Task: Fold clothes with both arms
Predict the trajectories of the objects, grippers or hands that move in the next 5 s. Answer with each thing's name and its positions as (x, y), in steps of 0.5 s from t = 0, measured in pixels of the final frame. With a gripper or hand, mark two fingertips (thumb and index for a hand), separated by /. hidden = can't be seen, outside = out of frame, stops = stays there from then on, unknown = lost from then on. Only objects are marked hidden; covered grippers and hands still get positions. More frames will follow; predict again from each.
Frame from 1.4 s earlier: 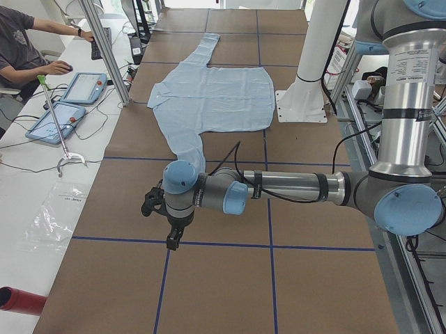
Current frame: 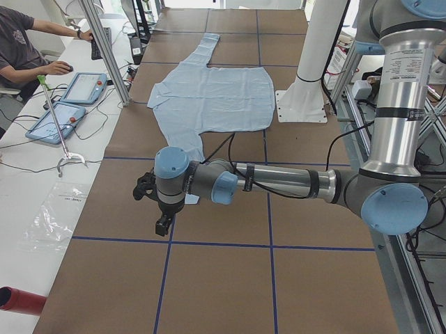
hand on the left: (64, 63)/(72, 68) (54, 70)/(61, 74) (45, 76)/(50, 80) (40, 79)/(44, 83) (40, 79)/(44, 83) (40, 79)/(44, 83) (39, 81)/(43, 84) (38, 81)/(42, 84) stops
hand on the right: (91, 41)/(95, 35) (75, 51)/(79, 47) (59, 61)/(63, 58) (50, 67)/(54, 66) (50, 69)/(53, 69) (49, 70)/(52, 72) (46, 73)/(48, 75) (43, 74)/(45, 77) stops
robot's right gripper: (215, 3)/outside (211, 11)/(212, 5) (208, 29)/(208, 23) (210, 33)/(211, 27) (212, 36)/(213, 30) (214, 37)/(214, 32) (214, 37)/(215, 35) (214, 38)/(214, 36) (211, 34)/(211, 34) (205, 28)/(205, 28) (192, 33)/(192, 33)

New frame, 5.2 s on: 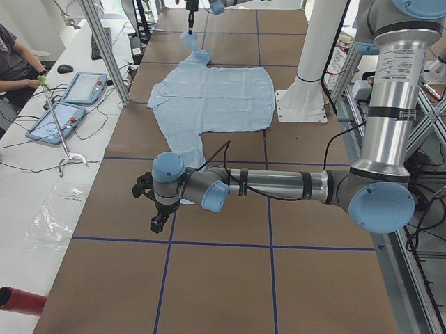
robot's left gripper: (160, 229)/(175, 209) (160, 229)/(175, 209) (160, 229)/(175, 209) (159, 228)/(173, 208) (158, 226)/(171, 205) (170, 211)/(175, 191) (184, 205)/(186, 187) (184, 205)/(186, 191) (181, 204)/(182, 193) stops
robot's right gripper: (188, 38)/(188, 38) (184, 60)/(184, 60) (185, 84)/(185, 84) (181, 100)/(181, 98) (182, 105)/(181, 97) (188, 91)/(189, 82) (190, 74)/(190, 64) (191, 69)/(192, 60) stops

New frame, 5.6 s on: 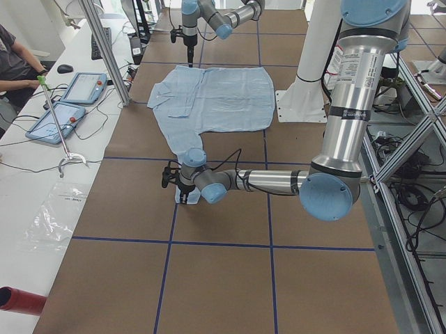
robot's left gripper: (181, 203)/(183, 195) (182, 203)/(183, 196) (182, 201)/(183, 195) (182, 200)/(183, 194) (182, 198)/(183, 193) (182, 191)/(182, 191) (177, 161)/(177, 161) (180, 116)/(180, 116) (187, 82)/(187, 82) (188, 67)/(188, 67) (185, 61)/(185, 61)
robot's right gripper: (191, 68)/(191, 59) (191, 67)/(191, 58) (190, 67)/(191, 58) (191, 67)/(191, 58) (191, 67)/(191, 58) (192, 66)/(192, 57) (193, 62)/(193, 53) (195, 50)/(194, 41) (198, 38)/(196, 30) stops

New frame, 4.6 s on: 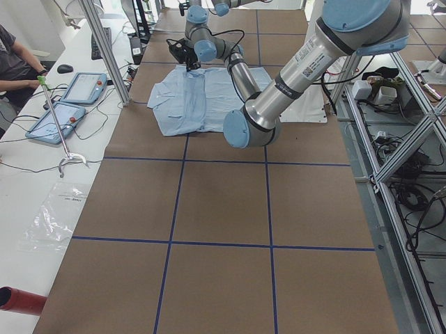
robot's left gripper: (188, 64)/(188, 64) (185, 61)/(185, 61) (183, 59)/(183, 59) (188, 66)/(188, 66) (197, 75)/(197, 75) (207, 71)/(203, 67) (212, 70)/(203, 58) (221, 83)/(215, 70) (228, 99)/(225, 85) (233, 110)/(231, 96) (234, 112)/(232, 98)
robot's right gripper: (199, 36)/(197, 28) (199, 36)/(197, 28) (200, 36)/(197, 28) (200, 36)/(197, 29) (200, 37)/(198, 29) (199, 36)/(197, 29) (200, 36)/(197, 29) (206, 38)/(205, 32) (229, 50)/(229, 43) (250, 65)/(250, 58) (255, 71)/(256, 63)

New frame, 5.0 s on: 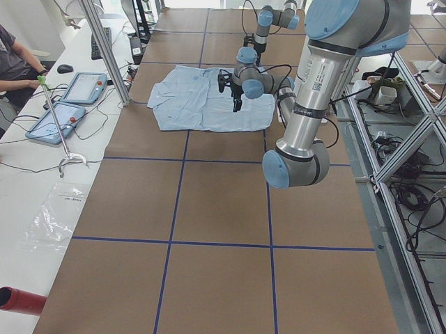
robot's left gripper: (234, 112)/(232, 98) (234, 111)/(233, 97) (234, 112)/(232, 98) (234, 111)/(232, 97) (234, 111)/(232, 97) (234, 110)/(232, 96) (234, 110)/(232, 96) (234, 110)/(232, 96) (239, 115)/(236, 101) (262, 125)/(257, 113) (270, 129)/(265, 119)

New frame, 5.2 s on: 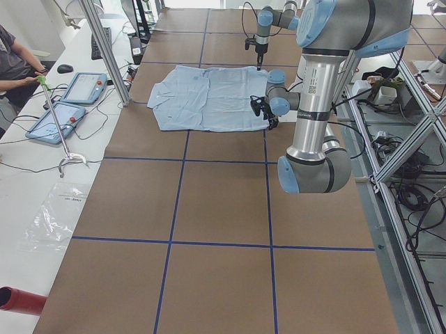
light blue shirt: (211, 99) (211, 99) (211, 99) (211, 99) (211, 99) (209, 99) (207, 99) (207, 99) (206, 99) (205, 99) (202, 99)
robot's left gripper: (270, 130)/(265, 120) (269, 130)/(265, 122) (269, 132)/(265, 125) (268, 130)/(265, 126) (266, 129)/(265, 127) (264, 126)/(264, 125) (260, 122)/(260, 122) (259, 121)/(258, 121) (259, 122)/(259, 122) (258, 121)/(258, 121) (247, 118)/(247, 118)
robot's right gripper: (258, 70)/(258, 70) (258, 70)/(258, 70) (258, 70)/(258, 70) (257, 70)/(257, 70) (257, 70)/(257, 70) (255, 70)/(255, 70) (250, 67)/(250, 67) (248, 65)/(248, 65) (247, 63)/(247, 63) (245, 62)/(245, 62) (236, 58)/(236, 58)

